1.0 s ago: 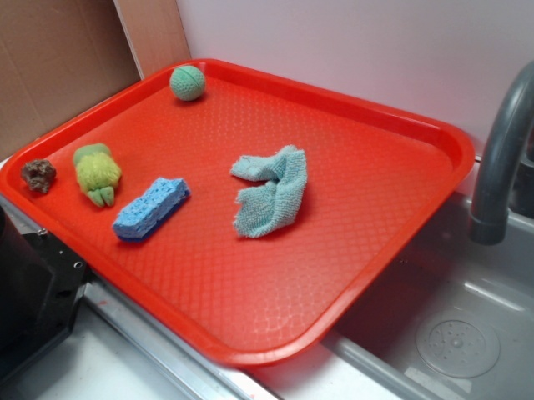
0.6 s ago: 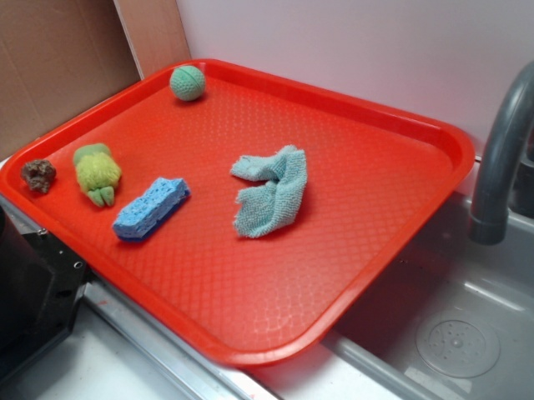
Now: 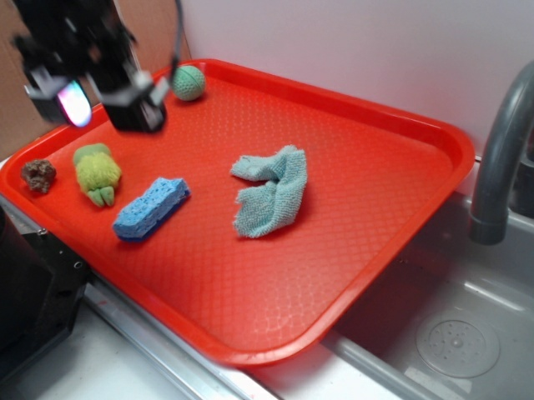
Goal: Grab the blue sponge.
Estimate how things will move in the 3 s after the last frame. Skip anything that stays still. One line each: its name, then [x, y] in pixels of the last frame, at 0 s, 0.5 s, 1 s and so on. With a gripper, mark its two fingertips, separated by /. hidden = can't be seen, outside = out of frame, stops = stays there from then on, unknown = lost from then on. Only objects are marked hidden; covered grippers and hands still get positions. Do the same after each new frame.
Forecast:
blue sponge: [151, 209] [151, 209] [154, 210] [153, 208] [139, 191] [103, 89] [105, 37]
robot's right gripper: [81, 110]/[138, 112] [127, 176]/[175, 189] [128, 177]/[176, 189] [153, 201]/[191, 210] [141, 181]/[169, 193] [89, 70]/[114, 81] [122, 10]/[149, 18]

